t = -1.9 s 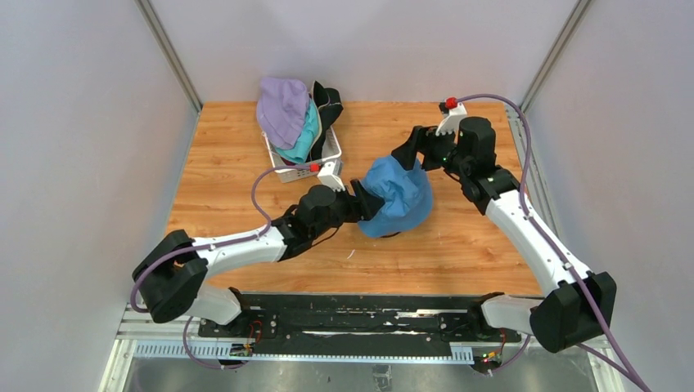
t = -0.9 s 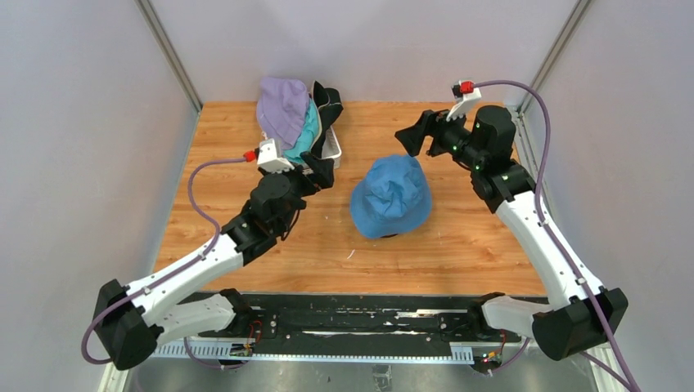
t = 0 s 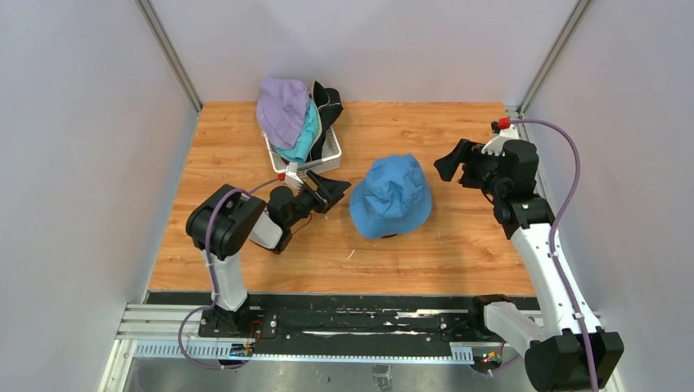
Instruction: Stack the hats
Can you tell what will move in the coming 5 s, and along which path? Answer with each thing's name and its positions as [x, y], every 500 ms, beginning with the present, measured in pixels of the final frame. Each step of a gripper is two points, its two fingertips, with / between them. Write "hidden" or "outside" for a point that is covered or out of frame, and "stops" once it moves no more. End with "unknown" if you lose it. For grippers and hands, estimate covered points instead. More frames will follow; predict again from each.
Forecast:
robot's left gripper: [344, 193]/[349, 182] [350, 189]/[353, 179] [354, 197]/[357, 187] [363, 195]/[363, 194] [361, 196]/[361, 196] [362, 189]/[362, 189] [362, 186]/[362, 186] [361, 187]/[361, 187] [361, 190]/[361, 190] [360, 193]/[360, 193] [355, 188]/[356, 184]
robot's right gripper: [437, 162]/[462, 166] [436, 161]/[462, 165] [443, 168]/[467, 174] [443, 182]/[466, 190] [425, 196]/[442, 204] [422, 202]/[434, 210] [420, 203]/[427, 210] [421, 203]/[421, 204] [428, 203]/[429, 203] [436, 213]/[437, 214] [440, 211]/[442, 212]

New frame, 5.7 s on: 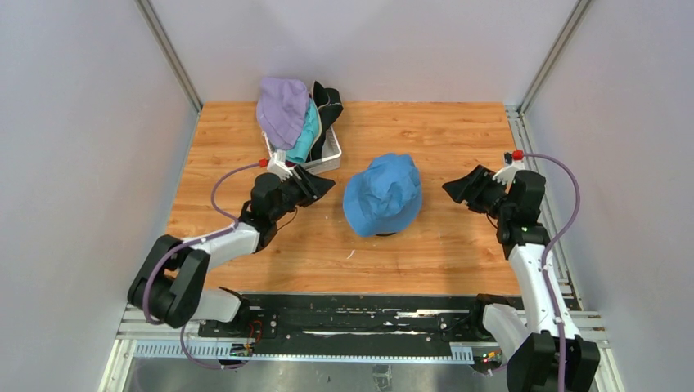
purple bucket hat: [283, 110] [283, 110] [283, 110] [283, 110] [283, 110] [283, 110] [284, 109] [284, 107] [308, 56] [376, 90] [440, 155]
robot's left gripper: [326, 185]/[333, 181] [283, 142]/[304, 134] [286, 140]/[308, 132] [250, 103]/[266, 90] [258, 98]/[273, 86] [258, 93]/[273, 82] [265, 88]/[268, 86] [266, 69]/[266, 69] [286, 5]/[286, 5] [372, 30]/[372, 30] [457, 101]/[457, 101]
robot's right gripper: [445, 185]/[460, 191] [453, 147]/[473, 150] [427, 138]/[451, 138] [429, 136]/[453, 136] [427, 138]/[451, 138] [426, 140]/[450, 140] [426, 141]/[450, 141] [425, 142]/[448, 142] [422, 141]/[444, 140] [437, 142]/[463, 141] [512, 130]/[553, 142]

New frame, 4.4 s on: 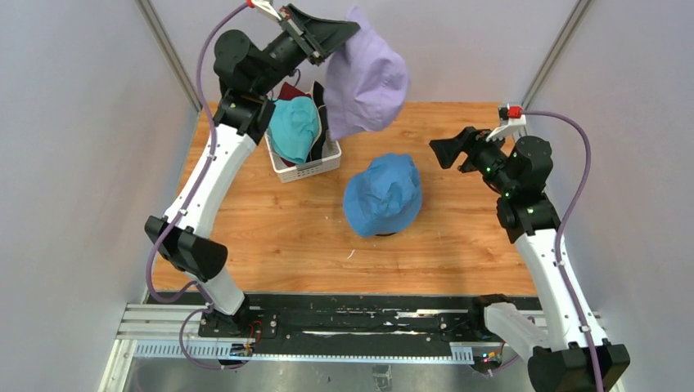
purple bucket hat: [365, 80] [439, 150] [449, 181] [428, 182] [409, 169] [397, 166] [394, 169] [390, 175] stops
robot's left gripper: [358, 24]/[358, 24] [451, 92]/[451, 92] [469, 130]/[469, 130] [442, 139]/[442, 139] [402, 124]/[402, 124] [376, 125]/[376, 125] [370, 125]/[370, 125] [358, 149]/[358, 149] [353, 161]/[353, 161] [356, 154]/[356, 154] [353, 150]/[353, 150]
robot's right gripper: [432, 141]/[456, 139] [502, 130]/[542, 140] [523, 139]/[567, 153] [521, 139]/[565, 152] [505, 140]/[547, 151] [502, 140]/[543, 150] [496, 140]/[537, 149] [482, 141]/[520, 148] [456, 153]/[488, 151] [421, 182]/[445, 169] [394, 215]/[415, 199]

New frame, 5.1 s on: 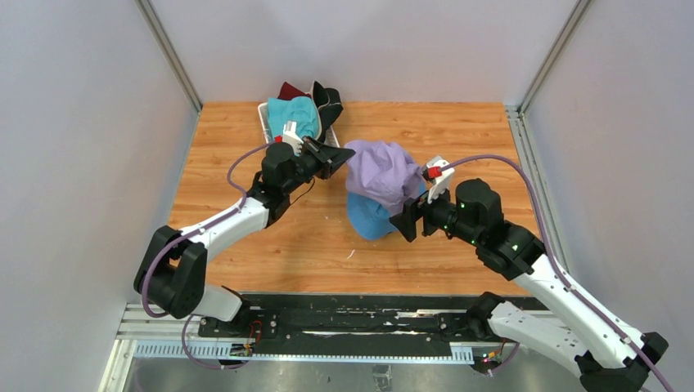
blue bucket hat: [385, 200] [385, 200] [385, 201] [383, 202] [383, 203] [382, 203] [376, 206] stops
purple bucket hat: [384, 177] [382, 178] [383, 174] [381, 179] [380, 186] [384, 183] [383, 183] [379, 189] [377, 194] stops
robot's left gripper: [352, 151]/[352, 151] [352, 156]/[352, 156] [350, 159]/[350, 159] [344, 160]/[344, 160] [344, 170]/[344, 170] [357, 150]/[357, 150] [350, 176]/[350, 176] [360, 189]/[360, 189] [344, 197]/[344, 197] [337, 205]/[344, 199] [309, 199]/[320, 188]
robot's right gripper: [391, 217]/[413, 201] [393, 210]/[405, 202] [403, 200]/[404, 200] [401, 206]/[403, 204] [403, 212]/[415, 204] [403, 199]/[418, 191] [401, 181]/[418, 171] [400, 179]/[418, 169] [391, 181]/[408, 171] stops

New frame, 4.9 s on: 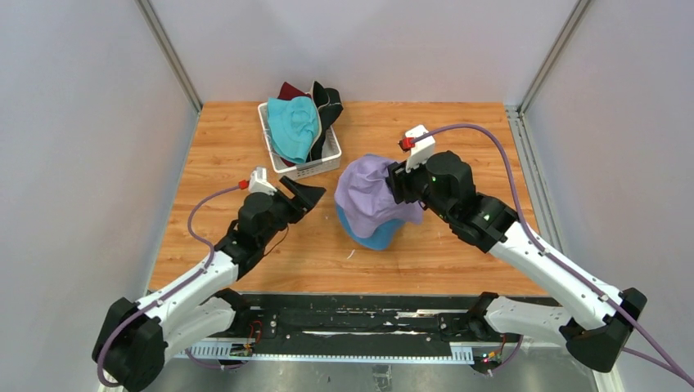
robot's left gripper: [312, 200]/[324, 188] [340, 190]/[342, 183] [345, 189]/[344, 185] [348, 191]/[348, 191] [351, 189]/[351, 189] [353, 179]/[353, 179] stops
robot's right gripper: [388, 177]/[405, 168] [391, 175]/[408, 166] [392, 175]/[409, 166] [394, 174]/[411, 165] [428, 183]/[446, 180] [436, 196]/[449, 200] [421, 204]/[427, 208] [426, 205]/[429, 213] [428, 199]/[425, 208] [427, 197]/[425, 202] [424, 199]/[423, 202]

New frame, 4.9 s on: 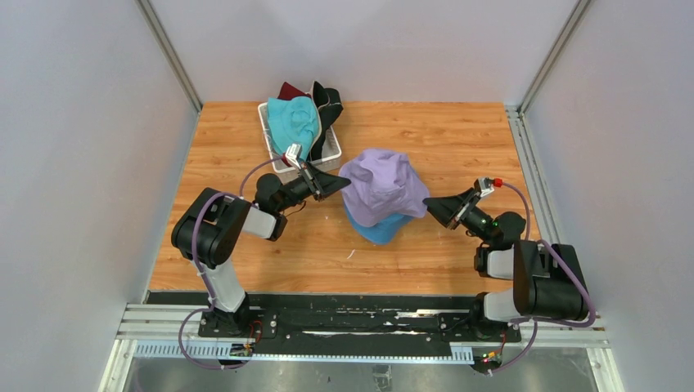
blue bucket hat: [382, 204] [381, 204] [383, 204] [385, 202] [390, 196] [395, 189] [398, 183] [401, 180] hidden hidden hidden
purple bucket hat: [383, 187] [384, 188] [387, 192] [391, 191] [394, 185] [398, 178] [403, 170] stops
robot's left gripper: [350, 180]/[350, 180] [352, 183]/[352, 183] [357, 185]/[357, 185] [361, 179]/[361, 179] [362, 167]/[362, 167] [365, 172]/[365, 172] [371, 164]/[371, 164] [375, 163]/[375, 163] [377, 164]/[377, 164] [375, 167]/[375, 167] [369, 170]/[370, 169]
robot's right gripper: [425, 198]/[423, 201] [423, 201]/[423, 202] [424, 211]/[425, 211] [425, 215]/[425, 216] [430, 194]/[430, 194] [433, 193]/[433, 193] [442, 184]/[442, 185] [444, 178]/[445, 179] stops

